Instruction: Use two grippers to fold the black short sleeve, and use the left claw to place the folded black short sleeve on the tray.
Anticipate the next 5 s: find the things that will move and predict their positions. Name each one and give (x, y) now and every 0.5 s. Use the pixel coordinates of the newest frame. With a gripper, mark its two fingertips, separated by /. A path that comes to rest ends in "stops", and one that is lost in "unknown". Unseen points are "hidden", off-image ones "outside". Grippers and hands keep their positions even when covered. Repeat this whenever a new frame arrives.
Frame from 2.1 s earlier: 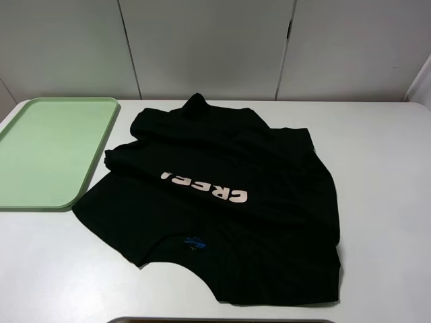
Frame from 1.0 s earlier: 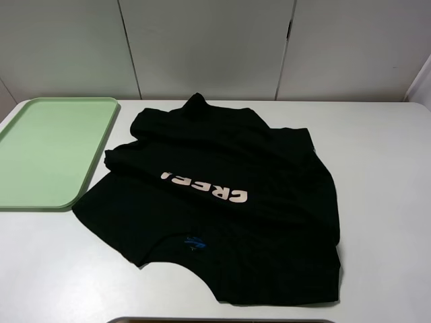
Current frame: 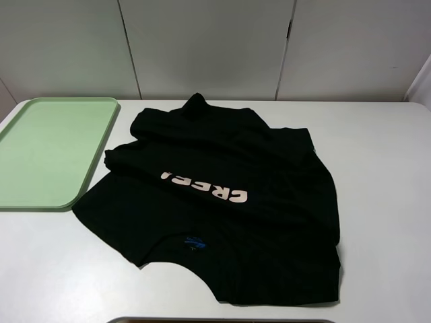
left gripper: outside outside outside (68, 194)/(72, 185) (76, 189)/(81, 180) (86, 189)/(90, 180) (87, 186)/(92, 177) stops
right gripper: outside outside outside (324, 237)/(341, 184) (307, 245)/(311, 201) (305, 252)/(307, 214) (307, 250)/(310, 212) (307, 236)/(308, 203) (317, 233)/(316, 207) (321, 224)/(320, 214) (323, 221)/(322, 215)

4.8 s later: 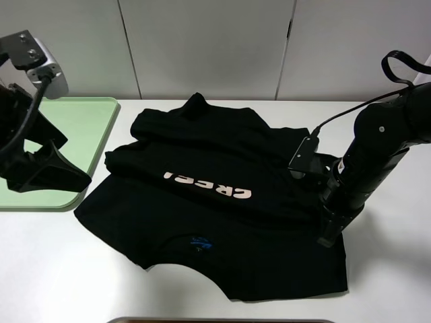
black short-sleeve shirt: (224, 196) (224, 196) (224, 196) (224, 196) (224, 196) (224, 196) (223, 191) (222, 181) (218, 169) (198, 138) (187, 128)
left gripper: (86, 188)/(90, 179) (88, 179)/(95, 172) (92, 171)/(100, 165) (115, 177)/(121, 159) (119, 180)/(123, 157) (120, 176)/(123, 164) (119, 165)/(122, 160) (116, 150)/(120, 145) (113, 137)/(117, 133) outside outside
right gripper: (323, 221)/(322, 215) (324, 221)/(322, 215) (322, 219)/(321, 214) (321, 218)/(319, 213) (321, 218)/(319, 213) (321, 218)/(319, 213) (323, 207)/(322, 202) (328, 188)/(328, 182) (333, 172)/(333, 166) outside outside

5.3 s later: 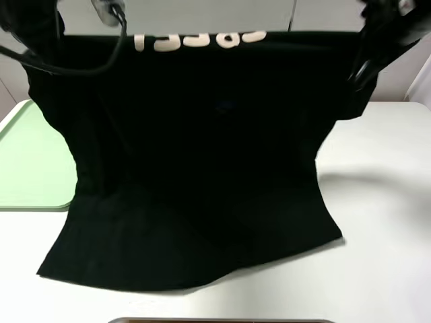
black short-sleeve shirt: (192, 149) (188, 162) (183, 175) (175, 204) (172, 186) (164, 203) (157, 216) (152, 221) stops
left gripper: (57, 47)/(61, 43) (59, 77)/(63, 73) (61, 106)/(65, 102) (57, 162)/(61, 158) (57, 127)/(61, 122) (43, 164)/(47, 160) (29, 199)/(36, 191) (16, 225)/(32, 205) (7, 214)/(30, 188) (3, 219)/(21, 186) (20, 201)/(5, 123)
right gripper: (353, 52)/(353, 47) (338, 75)/(338, 70) (323, 98)/(323, 93) (319, 145)/(319, 139) (314, 121)/(314, 116) (308, 161)/(310, 140) (321, 204)/(316, 174) (386, 253)/(353, 239) (393, 249)/(359, 235) (391, 212)/(357, 195) (401, 168)/(379, 150)

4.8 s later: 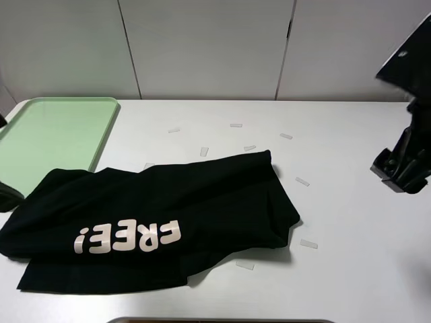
black short-sleeve shirt: (152, 221) (152, 221) (152, 221) (152, 221) (152, 221) (152, 221) (152, 221) (152, 221) (152, 221) (154, 220) (164, 218)
right gripper: (411, 188)/(377, 165) (386, 138)/(381, 127) (369, 146)/(366, 133) (367, 147)/(363, 134) (363, 148)/(359, 135) (345, 155)/(343, 139) (304, 194)/(304, 168) (277, 212)/(276, 183) (267, 203)/(260, 179) (263, 194)/(250, 176) (284, 187)/(263, 172)

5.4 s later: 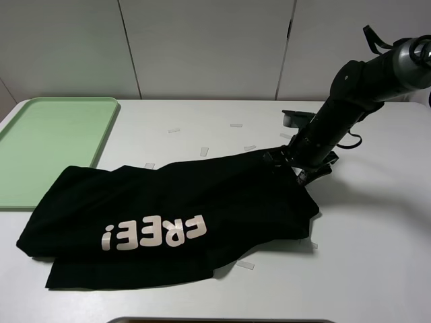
black short-sleeve shirt: (172, 217) (172, 217) (172, 217) (167, 218) (177, 218) (217, 208) (258, 195) (242, 202) (222, 211) stops
right gripper: (300, 182)/(273, 170) (312, 175)/(288, 166) (308, 182)/(280, 171) (272, 193)/(256, 180) (278, 190)/(269, 183) (308, 172)/(303, 168) (330, 153)/(325, 151) (293, 165)/(288, 162) (253, 178)/(242, 176) (225, 192)/(196, 193) (239, 188)/(214, 195)

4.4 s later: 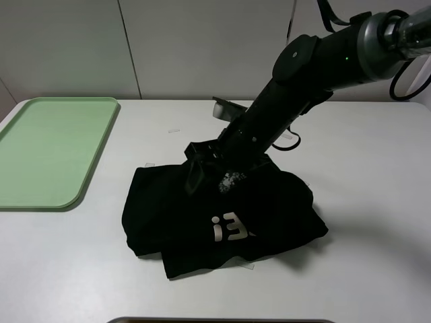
right gripper: (222, 190)/(192, 190) (235, 198)/(211, 205) (257, 145)/(225, 152) (301, 162)/(269, 170) (288, 203)/(259, 199) (258, 228)/(233, 218) (246, 233)/(222, 226) (253, 196)/(227, 191) outside outside outside

